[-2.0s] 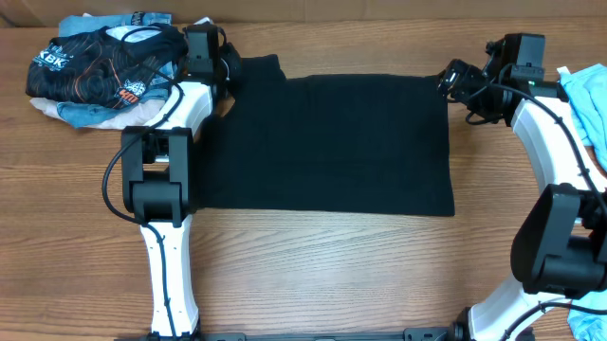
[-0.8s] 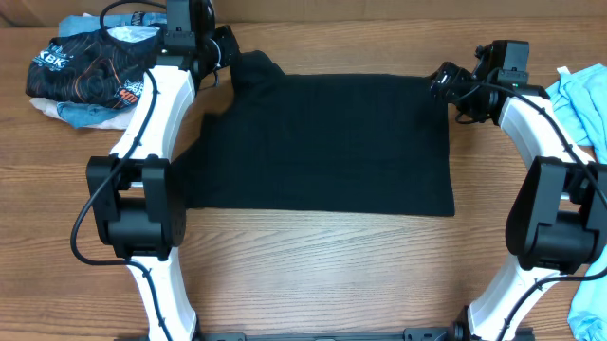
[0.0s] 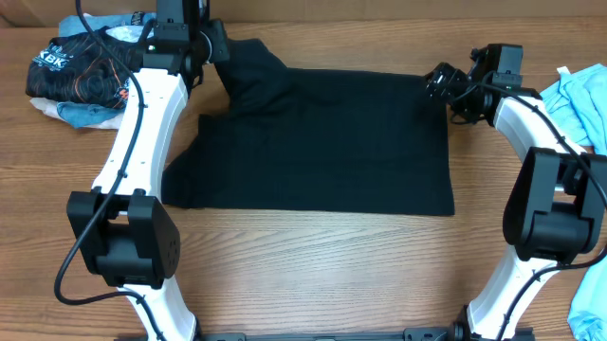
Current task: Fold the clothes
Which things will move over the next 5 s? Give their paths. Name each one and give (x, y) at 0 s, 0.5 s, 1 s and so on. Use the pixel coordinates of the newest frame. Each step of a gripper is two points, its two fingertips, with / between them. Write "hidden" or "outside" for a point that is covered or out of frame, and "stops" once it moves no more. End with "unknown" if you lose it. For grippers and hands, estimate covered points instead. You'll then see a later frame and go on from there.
black shirt: (321, 140) (321, 140) (321, 140) (321, 140) (321, 140) (321, 140) (321, 140) (320, 142) (316, 151) (311, 160) (312, 161)
robot's left gripper: (207, 39)/(207, 39) (206, 43)/(206, 43) (210, 45)/(210, 45) (210, 47)/(210, 47) (210, 49)/(210, 49) (210, 49)/(210, 49) (210, 49)/(210, 48) (210, 67)/(211, 67) (185, 104)/(185, 104) (169, 123)/(169, 123) (160, 148)/(177, 141)
robot's right gripper: (423, 81)/(453, 100) (428, 59)/(457, 77) (422, 65)/(454, 81) (420, 63)/(453, 77) (421, 74)/(448, 85) (434, 79)/(439, 81) (442, 72)/(442, 72) (444, 87)/(444, 87) (456, 103)/(456, 103) (461, 118)/(461, 118) (458, 128)/(477, 138)

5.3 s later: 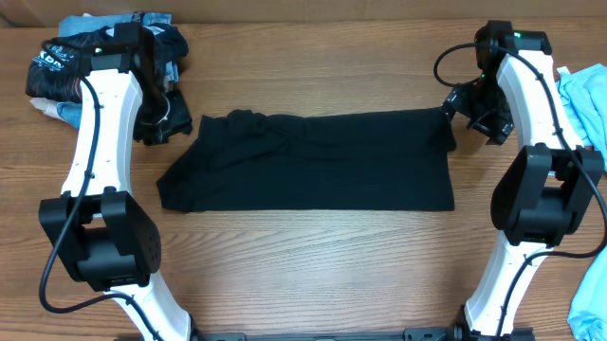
robot's left gripper: (169, 141)/(187, 133) (219, 107)/(265, 113) (231, 105)/(270, 120) (240, 119)/(275, 136) (248, 125)/(270, 137) (258, 136)/(258, 136) (253, 157)/(253, 157) (222, 171)/(222, 171) (204, 169)/(235, 178) (217, 157)/(256, 161) (219, 156)/(259, 158)
robot's right gripper: (450, 124)/(487, 144) (437, 118)/(477, 139) (436, 116)/(476, 136) (436, 116)/(476, 135) (436, 115)/(476, 135) (436, 116)/(476, 135) (432, 125)/(467, 143) (434, 128)/(470, 147) (428, 126)/(463, 144) (406, 138)/(435, 153) (405, 148)/(428, 164)

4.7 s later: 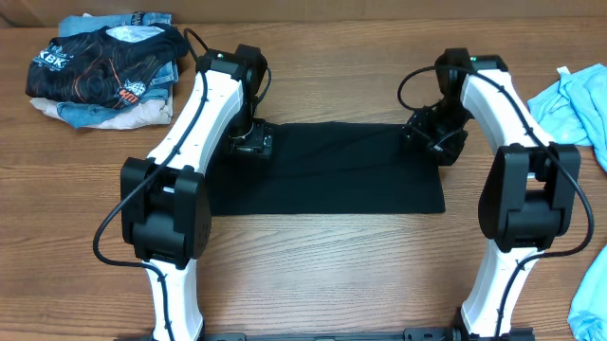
robot's left gripper: (219, 156)/(259, 158) (220, 156)/(260, 158) (220, 156)/(259, 158) (220, 156)/(260, 158) (219, 156)/(260, 158) (219, 154)/(263, 156) (266, 148)/(279, 149) (258, 136)/(263, 136) (253, 145)/(255, 144) (219, 142)/(225, 142) (184, 125)/(192, 124)
robot's right gripper: (405, 148)/(432, 166) (406, 147)/(424, 161) (417, 153)/(421, 156) (431, 164)/(432, 165) (437, 169)/(441, 171) (435, 176)/(463, 188) (423, 154)/(424, 154) (417, 167)/(417, 167) stops

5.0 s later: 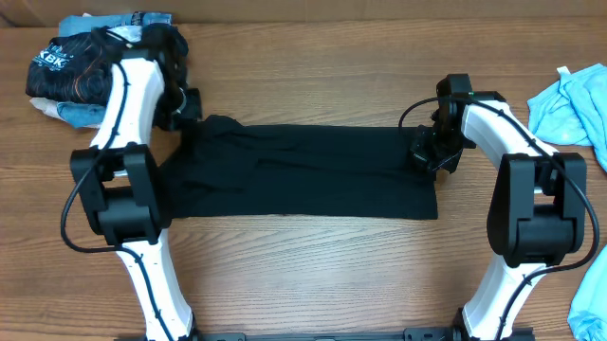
black shirt: (303, 171) (316, 171) (322, 173) (325, 173) (322, 175) stops
robot's left gripper: (184, 125)/(192, 124) (197, 105)/(210, 103) (250, 121)/(272, 122) (270, 156)/(270, 156) (256, 178)/(256, 178) (232, 191)/(233, 191) (204, 168)/(205, 168) (179, 154)/(225, 149) stops
robot's right gripper: (416, 167)/(416, 167) (436, 170)/(436, 170) (454, 150)/(461, 154) (431, 156)/(431, 156) (426, 170)/(426, 170) (433, 170)/(433, 170) (462, 163)/(462, 163) (464, 140)/(502, 165) (438, 164)/(475, 185) (431, 173)/(466, 193) (425, 177)/(444, 190)

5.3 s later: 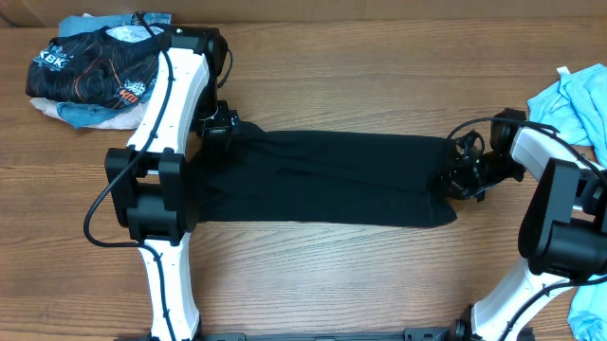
black shirt: (320, 177) (344, 176) (346, 175) (338, 174) (330, 174) stops
robot's right gripper: (428, 188)/(432, 191) (465, 185)/(466, 185) (474, 175)/(475, 175) (431, 175)/(432, 175) (409, 177)/(409, 178) (373, 178)/(384, 178) (377, 155)/(389, 157) (393, 125)/(397, 126) (380, 140)/(380, 140) (365, 146)/(370, 147) (374, 137)/(376, 138)

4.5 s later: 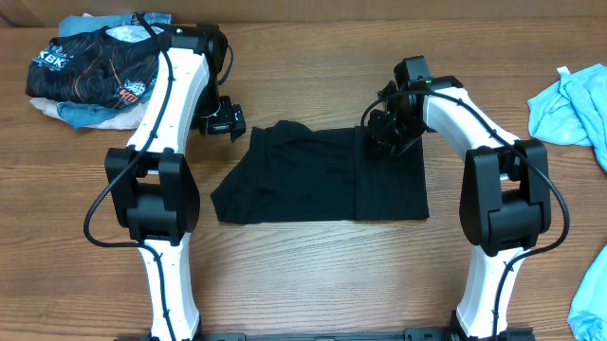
robot's left gripper: (186, 147)/(232, 139) (187, 146)/(232, 138) (187, 146)/(232, 138) (188, 145)/(233, 137) (189, 145)/(234, 137) (189, 145)/(234, 136) (190, 145)/(234, 136) (205, 140)/(249, 134) (223, 162)/(260, 153) (231, 171)/(264, 161) (250, 173)/(271, 165)
robot's right gripper: (365, 146)/(370, 147) (374, 138)/(375, 138) (373, 140)/(378, 141) (368, 134)/(372, 135) (361, 140)/(366, 141) (351, 152)/(353, 152) (416, 129)/(457, 141) (416, 159)/(449, 173) (414, 158)/(447, 172) stops

